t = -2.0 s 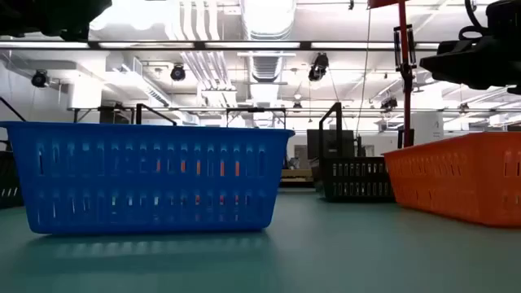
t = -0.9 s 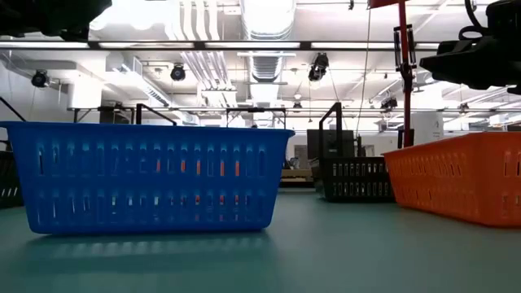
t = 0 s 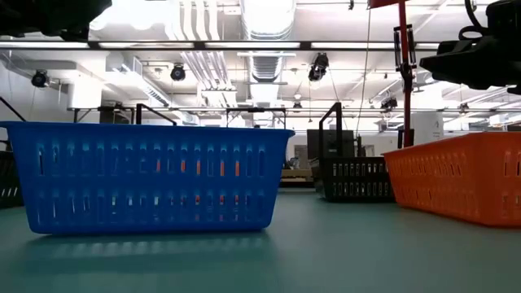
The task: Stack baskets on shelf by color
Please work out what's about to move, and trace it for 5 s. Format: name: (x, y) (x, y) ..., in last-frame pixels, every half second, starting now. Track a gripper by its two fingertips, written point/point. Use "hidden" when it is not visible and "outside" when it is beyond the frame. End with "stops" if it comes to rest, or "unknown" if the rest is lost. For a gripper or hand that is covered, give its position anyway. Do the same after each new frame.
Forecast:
robot's left gripper: (114, 8)/(114, 8) (114, 8)/(114, 8) outside outside outside outside stops
robot's right gripper: (421, 83)/(420, 83) (421, 83)/(420, 83) (419, 71)/(419, 72) (416, 63)/(416, 63) (400, 33)/(400, 33) outside outside (256, 42)/(256, 42) (258, 109)/(247, 102) (271, 165)/(256, 157) (261, 170)/(259, 169)

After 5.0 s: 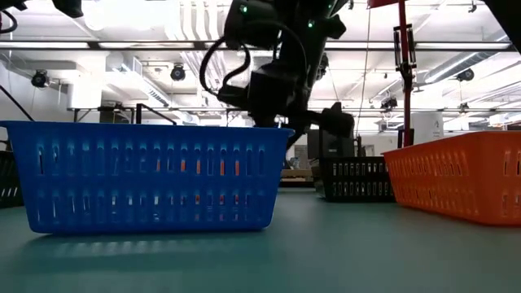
orange plastic basket: (198, 181) (203, 116) (219, 95) (212, 146) (216, 156) (217, 158) (217, 158) (215, 158) (208, 158) stops
red desk lamp: (399, 91) (399, 91) (399, 91) (399, 91) (399, 91) (398, 91) (395, 91) (390, 92) (386, 93) stops
robot's right gripper: (261, 170)/(259, 169) (222, 103)/(222, 103) (213, 92)/(213, 92) (222, 145)/(222, 145) (220, 146)/(222, 143) (226, 114)/(228, 112) (264, 132)/(264, 132) (258, 145)/(258, 145) (230, 137)/(230, 137) (229, 94)/(229, 94) (291, 38)/(291, 38)

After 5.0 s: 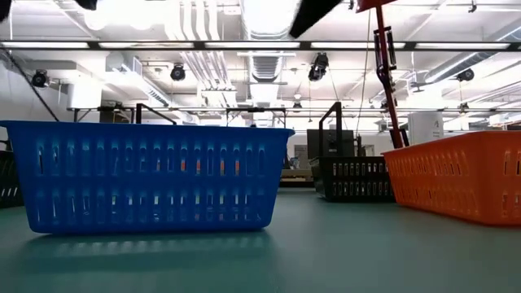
orange plastic basket: (208, 158) (208, 158) (208, 158) (205, 158) (189, 158) (179, 158) (173, 158) stops
robot's left gripper: outside (243, 19)/(243, 19) (235, 116)/(235, 116) (247, 143)/(247, 143) (227, 147)/(227, 147) (222, 145)/(222, 145) (216, 145)/(216, 145) (213, 103)/(213, 103) (117, 72)/(117, 72) (73, 110)/(73, 110) (74, 133)/(67, 133)
robot's right gripper: (291, 38)/(291, 38) (345, 43)/(345, 43) (382, 31)/(382, 31) (383, 35)/(383, 35) (384, 40)/(384, 40) (386, 44)/(386, 44) (386, 44)/(386, 44) (386, 44)/(386, 44) (387, 49)/(387, 49) stops

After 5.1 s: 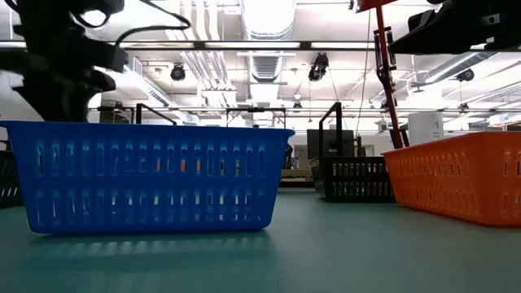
blue plastic basket: hidden hidden hidden hidden (254, 59) (249, 131) (244, 147) (241, 154) hidden hidden hidden
robot's left gripper: (81, 138)/(70, 139) (88, 157)/(72, 162) (85, 162)/(84, 162) (146, 78)/(146, 78) (251, 32)/(251, 32) (259, 118)/(259, 118) (254, 129)/(254, 129) (248, 133)/(248, 134) (249, 122)/(250, 123) (250, 127)/(250, 128) (252, 134)/(252, 135)

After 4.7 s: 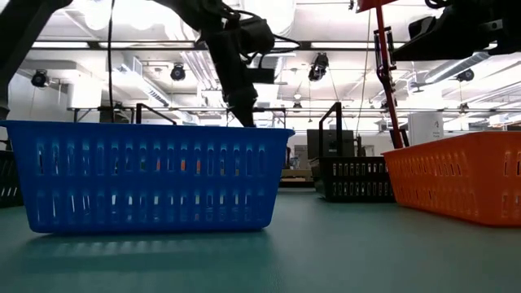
robot's left gripper: (252, 132)/(252, 133) (250, 138)/(251, 138) (255, 140)/(256, 141) (264, 124)/(265, 125) (255, 138)/(255, 139) (255, 135)/(254, 136) (258, 148)/(258, 148) (267, 140)/(267, 140) (293, 81)/(293, 81) (264, 23)/(264, 23) (238, 14)/(238, 14)
robot's right gripper: (390, 57)/(390, 57) (390, 58)/(390, 58) (390, 57)/(390, 57) (390, 57)/(390, 57) (390, 58)/(390, 58) (390, 57)/(390, 57) (390, 57)/(390, 57) (390, 57)/(390, 57) (392, 59)/(392, 59) (394, 89)/(386, 88) (437, 135)/(417, 130)

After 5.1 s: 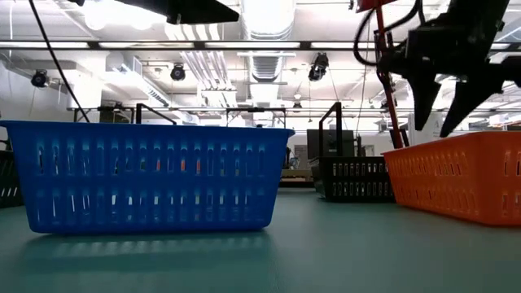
black plastic basket: (359, 179) (349, 164) (324, 128) (296, 90) (301, 104) (299, 119) (298, 137) (298, 149) (299, 156) stops
robot's left gripper: (236, 16)/(236, 16) (236, 18)/(236, 18) (236, 17)/(236, 17) (218, 8)/(218, 8) (196, 14)/(196, 14) stops
robot's right gripper: (438, 143)/(418, 137) (426, 175)/(408, 170) (392, 167)/(391, 167) (310, 91)/(310, 91) (304, 103)/(304, 103) (301, 117)/(301, 117) (303, 135)/(303, 135) (301, 150)/(301, 149) (300, 151)/(300, 149) (298, 152)/(298, 151) (294, 138)/(294, 136)

